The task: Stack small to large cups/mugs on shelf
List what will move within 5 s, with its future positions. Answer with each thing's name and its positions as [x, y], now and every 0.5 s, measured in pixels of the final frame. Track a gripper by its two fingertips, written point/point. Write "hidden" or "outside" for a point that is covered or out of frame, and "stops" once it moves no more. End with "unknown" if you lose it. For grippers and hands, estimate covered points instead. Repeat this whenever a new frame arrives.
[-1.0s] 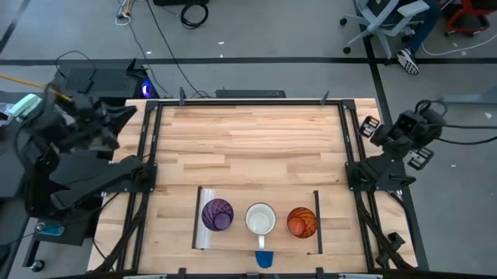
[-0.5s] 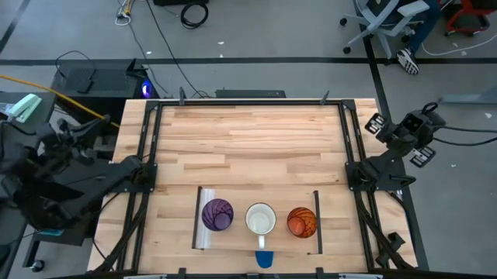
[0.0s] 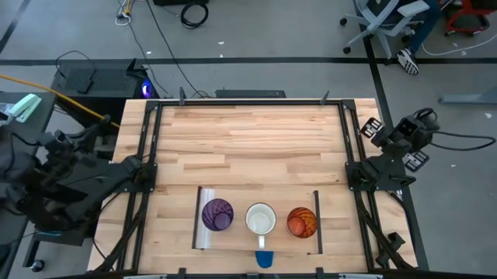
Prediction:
left gripper: [110, 119]/[108, 116] [126, 115]/[123, 112] [152, 115]/[149, 112] [166, 113]/[164, 111] [172, 115]/[170, 112] [177, 118]/[174, 116] stops
right gripper: [375, 138]/[373, 142] [360, 147]/[357, 151] [345, 136]/[343, 140] [334, 136]/[335, 140] [322, 141]/[322, 146] [312, 142]/[312, 148] [309, 140]/[308, 145] stops

